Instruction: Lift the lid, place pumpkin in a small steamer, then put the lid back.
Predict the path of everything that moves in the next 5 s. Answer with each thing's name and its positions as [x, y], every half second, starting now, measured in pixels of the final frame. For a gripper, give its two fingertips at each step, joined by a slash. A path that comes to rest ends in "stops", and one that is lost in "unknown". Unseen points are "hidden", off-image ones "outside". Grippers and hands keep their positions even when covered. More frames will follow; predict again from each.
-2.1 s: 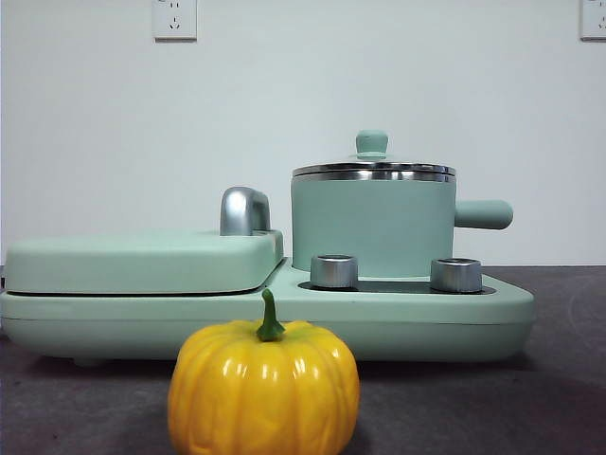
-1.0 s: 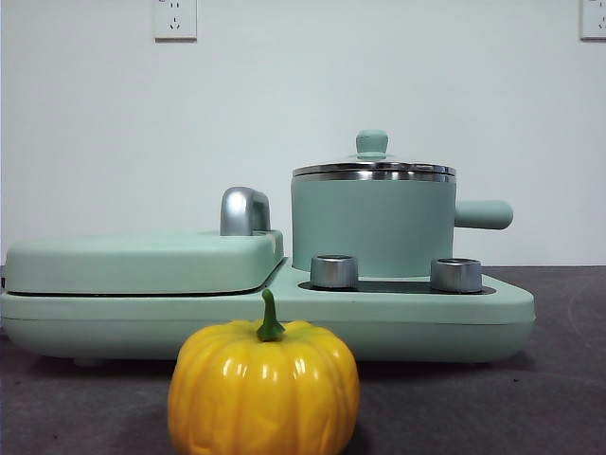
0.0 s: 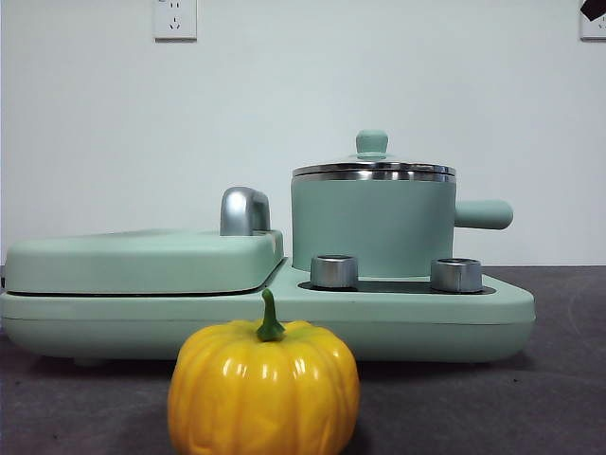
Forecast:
glass lid with green knob: [373, 162] [373, 162] [373, 162] [373, 162] [373, 162] [373, 162] [373, 162] [373, 161] [377, 143] [358, 98] [294, 72]
left gripper: outside outside [303, 47]/[331, 33] [350, 88]/[380, 76] [361, 122]/[392, 112] [356, 150]/[393, 143] [358, 149]/[391, 144] [358, 148]/[391, 144] [362, 129]/[395, 123] [345, 76]/[374, 71] [287, 42]/[313, 38]
right gripper: [581, 9]/[589, 18] [580, 8]/[588, 17] [580, 8]/[588, 17] [580, 8]/[588, 17] [580, 8]/[588, 17] [580, 8]/[588, 17] [580, 8]/[588, 17] [580, 8]/[588, 17] [580, 8]/[588, 17] [578, 7]/[586, 17] [561, 3]/[571, 17]

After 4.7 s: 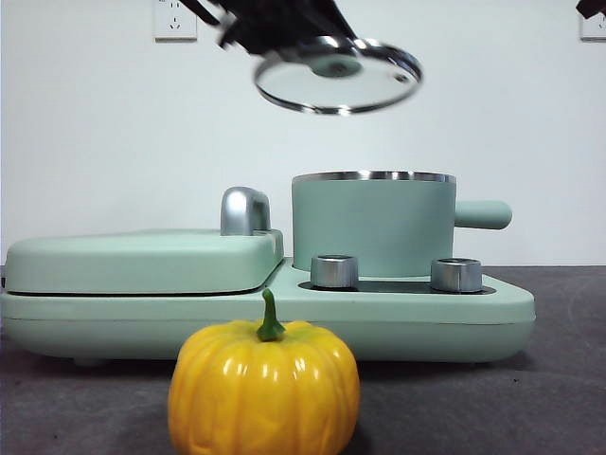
glass lid with green knob: [337, 73] [256, 71] [171, 56] [102, 38] [95, 29] stops
yellow toy pumpkin: [264, 391] [264, 391] [264, 391] [264, 391] [264, 391] [264, 391] [264, 391] [259, 401] [305, 245] [363, 92] [417, 38]
left gripper: [327, 45]/[353, 41] [253, 39]/[277, 35] [172, 20]/[197, 18] [107, 0]/[133, 0] outside outside outside outside outside outside outside
right gripper: [577, 6]/[584, 16] [547, 1]/[560, 18] [481, 42]/[493, 70] [393, 112]/[407, 144] [299, 211]/[329, 217] [255, 298]/[301, 276] [218, 348]/[281, 311] [218, 429]/[301, 378] [264, 244]/[349, 219] [322, 63]/[404, 65] [375, 11]/[452, 20]

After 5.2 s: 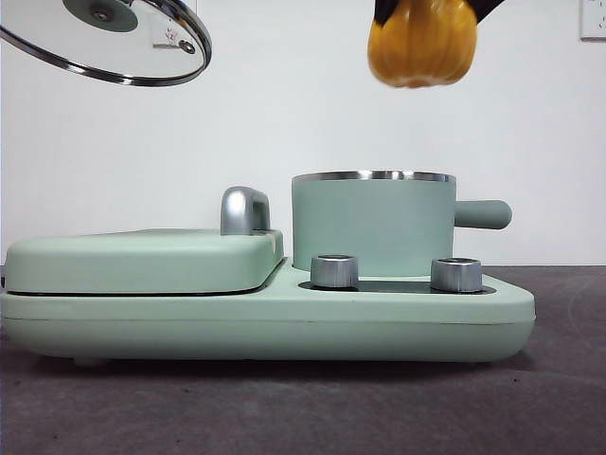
glass lid with green knob: [98, 26] [98, 26] [98, 26] [98, 26] [98, 26] [98, 26] [98, 26] [98, 26] [111, 26] [182, 36] [281, 76]
yellow toy pumpkin: [421, 42] [374, 115] [363, 174] [369, 218] [368, 226] [364, 226] hidden hidden hidden hidden hidden
right gripper: [381, 21]/[460, 25] [339, 106]/[405, 101] [326, 168]/[388, 159] [335, 213]/[395, 209] [334, 221]/[395, 217] [329, 220]/[388, 222] [334, 202]/[389, 207] [373, 83]/[424, 93] [462, 38]/[517, 55] [518, 12]/[576, 36] outside

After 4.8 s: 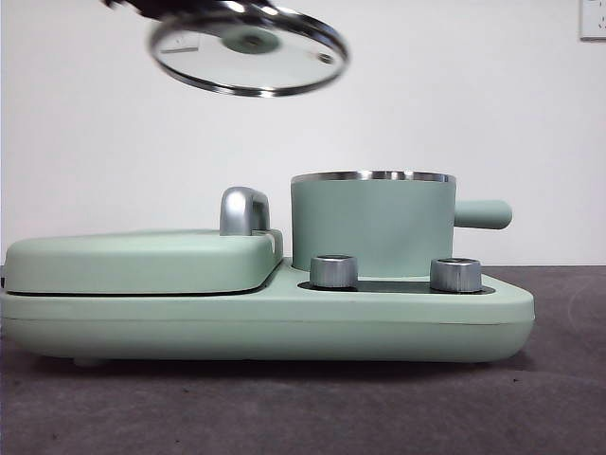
glass lid with green knob: [248, 48] [321, 109] [353, 129] [377, 148] [377, 157] [375, 158] stops
left gripper: [242, 11]/[271, 8] [306, 88]/[339, 81] [338, 109]/[371, 103] [361, 130]/[395, 124] [362, 141]/[397, 137] [360, 143]/[394, 139] [355, 145]/[389, 141] [355, 148]/[390, 143] [310, 119]/[348, 103] [225, 86]/[269, 59] [31, 73]/[78, 48]

